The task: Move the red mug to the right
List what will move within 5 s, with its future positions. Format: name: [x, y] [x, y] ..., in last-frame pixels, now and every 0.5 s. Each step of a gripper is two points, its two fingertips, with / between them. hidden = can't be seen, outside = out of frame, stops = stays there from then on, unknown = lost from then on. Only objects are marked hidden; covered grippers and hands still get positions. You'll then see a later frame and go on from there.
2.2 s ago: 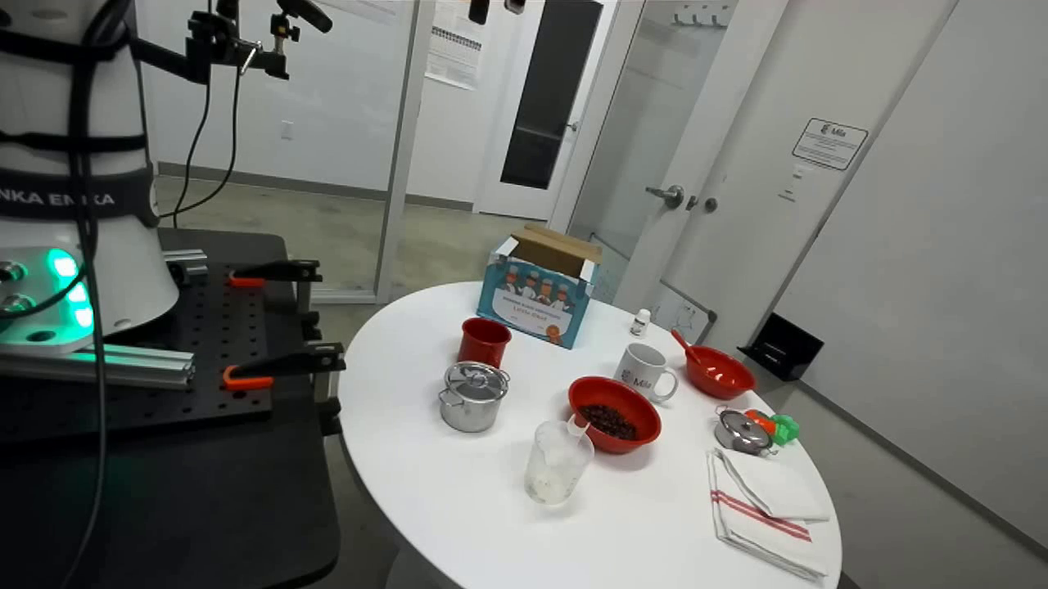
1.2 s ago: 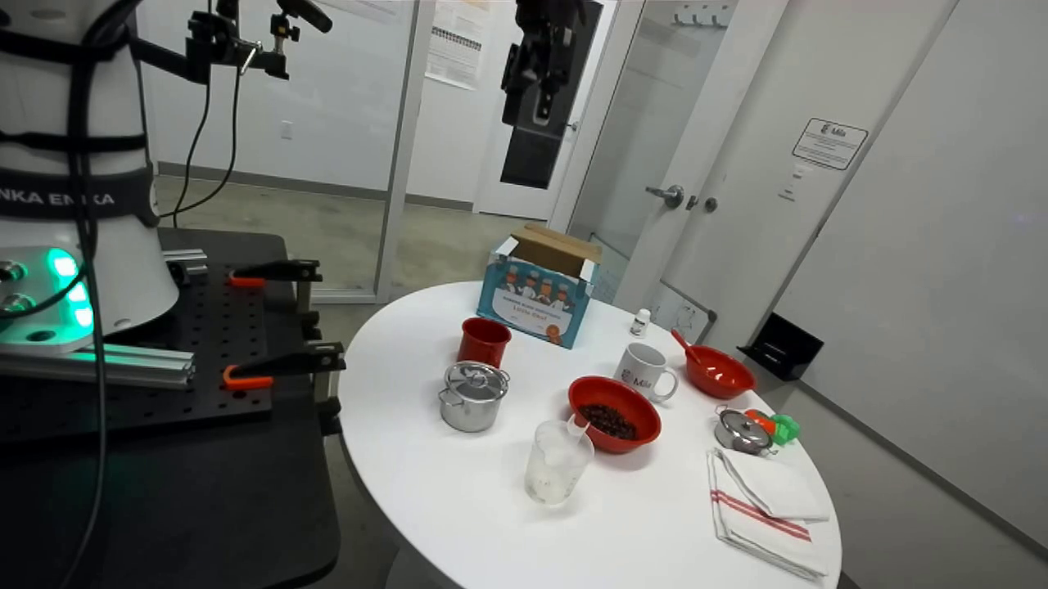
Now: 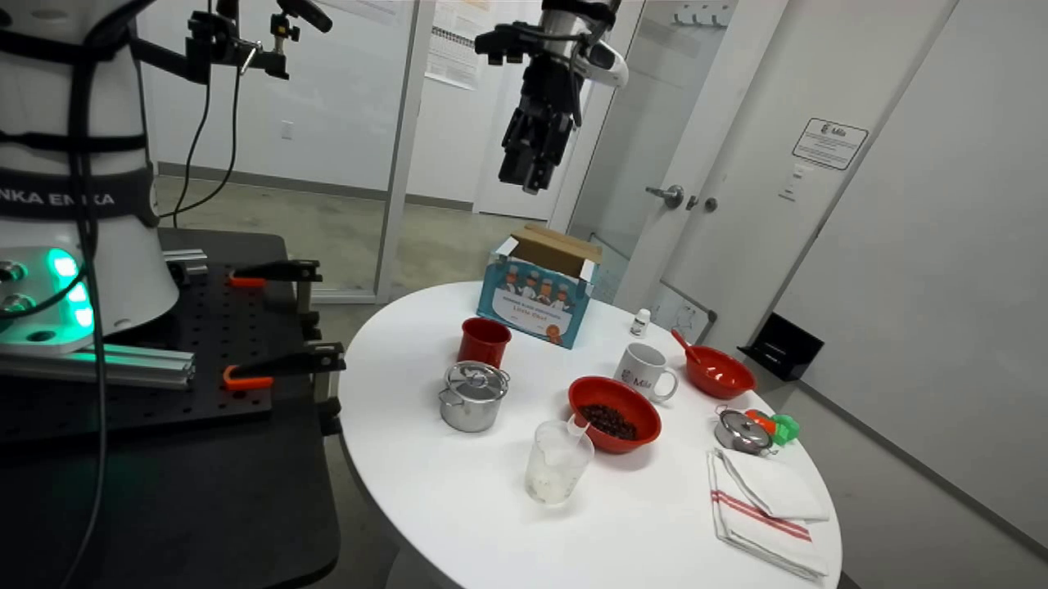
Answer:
gripper: [532, 194]/[508, 183] [545, 224]/[521, 207] [535, 263]/[512, 239] [526, 299]/[506, 273] [519, 327]/[501, 300] [515, 342]/[505, 317] [514, 341]/[507, 317] [530, 340]/[514, 319] [538, 348]/[515, 327] [534, 365]/[505, 338] [533, 367]/[508, 344]

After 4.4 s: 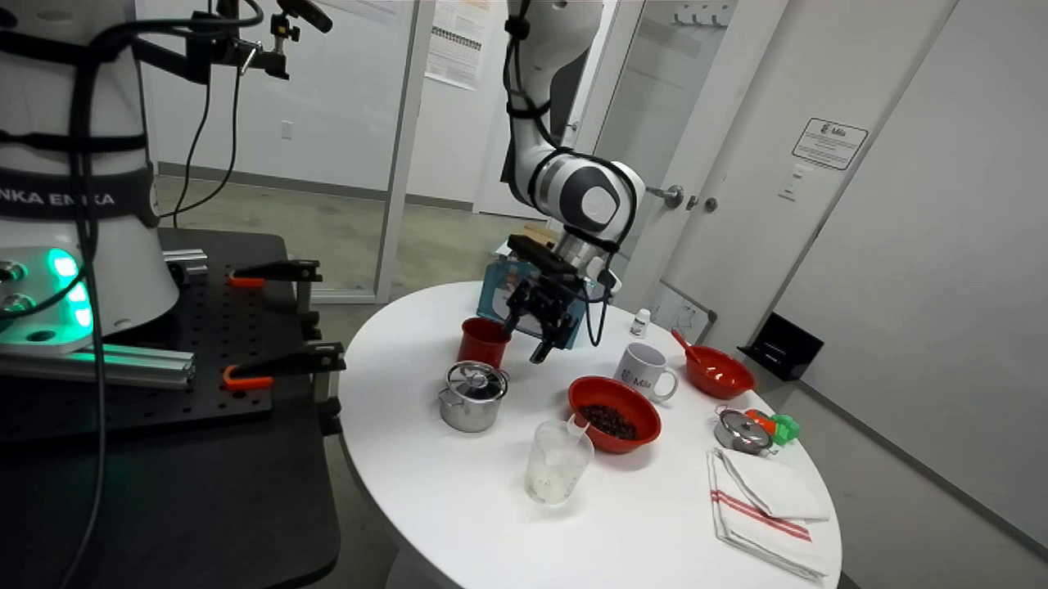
red mug: [483, 344] [488, 346] [495, 347] [504, 345] [520, 310] [559, 302] [598, 287] [634, 285] [667, 308] [698, 331] [705, 370]
gripper: [534, 362]/[507, 336] [534, 367]/[506, 342] [527, 361]/[516, 351] [522, 348]/[519, 345] [534, 315]/[531, 312] [565, 303]/[564, 300] [607, 289]/[607, 286] [617, 269]/[617, 266] [632, 289]/[633, 288] [687, 320]/[690, 319] [712, 372]/[717, 372]

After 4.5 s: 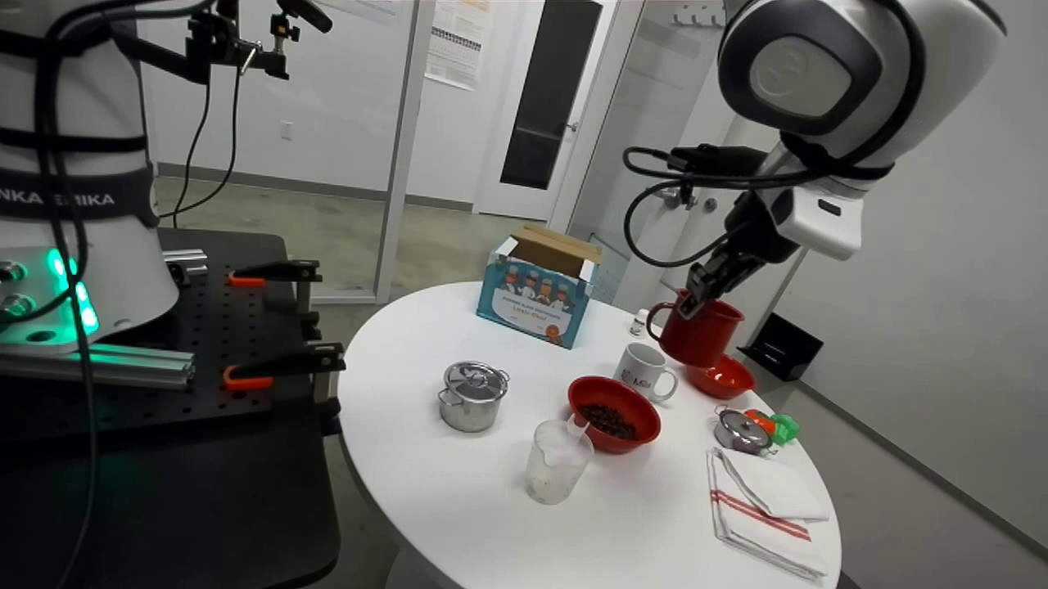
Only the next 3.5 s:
red mug: [698, 329] [704, 368] [711, 407] [716, 444] [695, 458] [673, 472] [655, 484] [656, 484]
gripper: [682, 316]/[686, 315] [712, 372]/[717, 372] [703, 377]/[708, 378] [693, 417]/[698, 418] [643, 436]/[648, 437] [638, 450]/[643, 452] [633, 456]/[638, 458] [619, 451]/[652, 459]

